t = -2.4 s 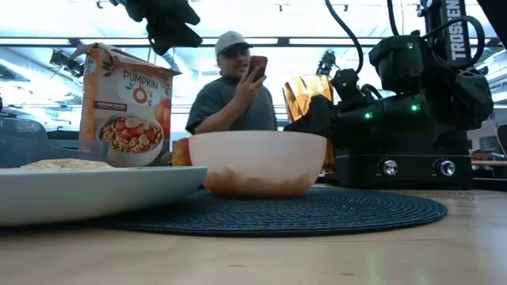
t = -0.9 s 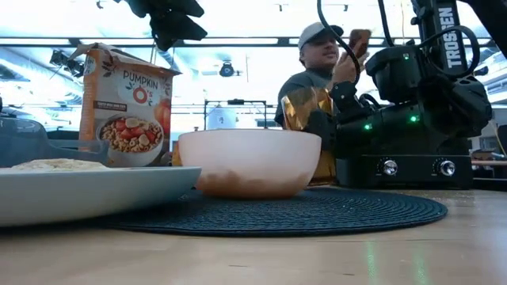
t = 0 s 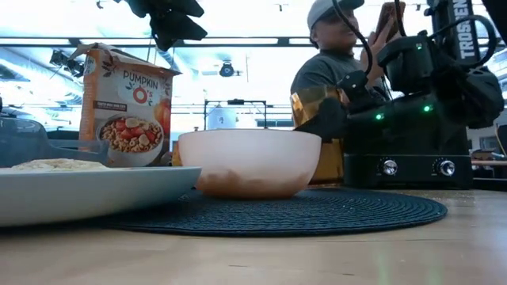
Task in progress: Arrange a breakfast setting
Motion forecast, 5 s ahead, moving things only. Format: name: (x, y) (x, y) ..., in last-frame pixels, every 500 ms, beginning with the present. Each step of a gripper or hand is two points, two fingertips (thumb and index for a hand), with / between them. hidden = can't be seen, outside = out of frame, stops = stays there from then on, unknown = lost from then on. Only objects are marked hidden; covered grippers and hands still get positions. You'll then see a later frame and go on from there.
amber faceted cup: (318, 135) (315, 137) (303, 139) (308, 139) (306, 140) (304, 140) (303, 140) (303, 140) (303, 140) (299, 141) (298, 141)
human hand: (374, 32)/(392, 18) (349, 46)/(364, 37) (326, 57)/(340, 50) (296, 52)/(310, 45) (276, 48)/(291, 39) (265, 44)/(281, 35) (262, 42)/(278, 31) stops
robot's left gripper: (207, 36)/(203, 13) (208, 36)/(203, 13) (208, 36)/(203, 13) (207, 38)/(201, 15) (206, 38)/(201, 16) (206, 39)/(200, 17) (205, 39)/(200, 18) (205, 40)/(199, 19) stops
robot's right gripper: (290, 135)/(308, 142) (288, 135)/(304, 146) (277, 140)/(296, 150) (288, 145)/(305, 155) (289, 147)/(304, 158) (290, 158)/(305, 167) (290, 156)/(303, 165) (290, 157)/(302, 166) (283, 151)/(300, 160) stops

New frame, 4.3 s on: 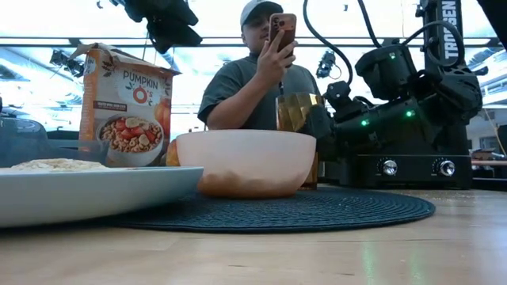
amber faceted cup: (299, 142) (298, 141) (298, 141) (297, 141) (297, 141) (295, 141) (291, 140) (277, 141) (284, 138) (290, 135) (295, 139)
human hand: (267, 41)/(284, 30) (266, 42)/(282, 31) (266, 42)/(283, 32) (268, 43)/(284, 33) (275, 45)/(292, 36) (297, 46)/(313, 39) (322, 47)/(336, 41) (330, 50)/(346, 42) outside outside outside
robot's left gripper: (203, 43)/(197, 22) (203, 43)/(197, 22) (222, 30)/(221, 8) (263, 56)/(268, 37) (289, 83)/(290, 73) (294, 104)/(293, 101) (292, 101)/(292, 101) (275, 102)/(274, 102) (280, 97)/(280, 97) (286, 90)/(285, 90) (293, 94)/(292, 94)
robot's right gripper: (284, 151)/(302, 159) (284, 158)/(301, 164) (281, 149)/(297, 157) (280, 150)/(295, 159) (280, 151)/(294, 160) (279, 148)/(291, 159) (279, 147)/(291, 158) (280, 150)/(293, 159) (297, 122)/(307, 135) (333, 82)/(339, 102) (333, 80)/(339, 100)

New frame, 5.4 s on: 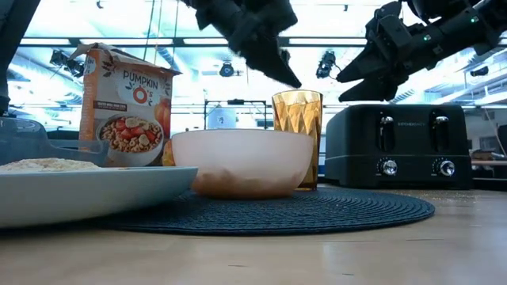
robot's left gripper: (300, 87)/(296, 84) (287, 10)/outside outside outside outside outside outside outside outside outside outside
robot's right gripper: (334, 80)/(338, 99) (348, 36)/(347, 59) outside outside outside outside outside outside outside outside outside

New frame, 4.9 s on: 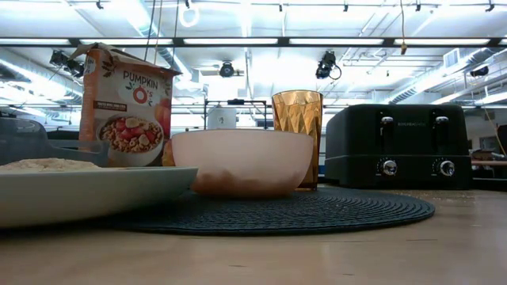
robot's left gripper: outside outside outside outside outside outside outside outside (393, 0)/outside stops

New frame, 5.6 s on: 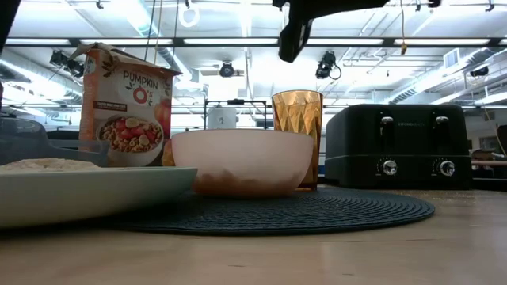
gold spoon: hidden hidden hidden hidden hidden hidden hidden hidden (420, 28) (395, 84) (364, 154)
round dark woven placemat: (230, 209) (230, 209) (230, 209) (230, 209) (230, 209) (230, 209) (230, 209) (230, 209) (230, 209) (225, 209) (219, 210)
robot's right gripper: outside/(441, 5) outside outside outside outside outside outside outside (390, 30)/(393, 32) (369, 153)/(372, 155) (352, 188)/(354, 189)

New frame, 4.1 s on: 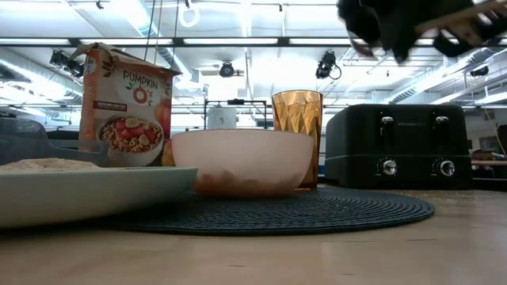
gold spoon: (420, 28) (389, 98) (358, 167) (353, 180) (355, 180) (353, 182) (356, 185) (361, 188) (367, 192) stops
round dark woven placemat: (230, 209) (224, 209) (218, 210) (219, 209) (219, 209) (221, 209) (224, 209) (229, 209) (233, 209) stops
robot's right gripper: (392, 53)/(395, 55) (365, 163)/(367, 164) (343, 193)/(345, 194) (344, 193)/(347, 194) (347, 191)/(350, 192) (339, 197)/(344, 198) (342, 193)/(354, 198) (350, 192)/(357, 195) (368, 194)/(368, 194) (364, 181)/(364, 181) (353, 180)/(367, 184)

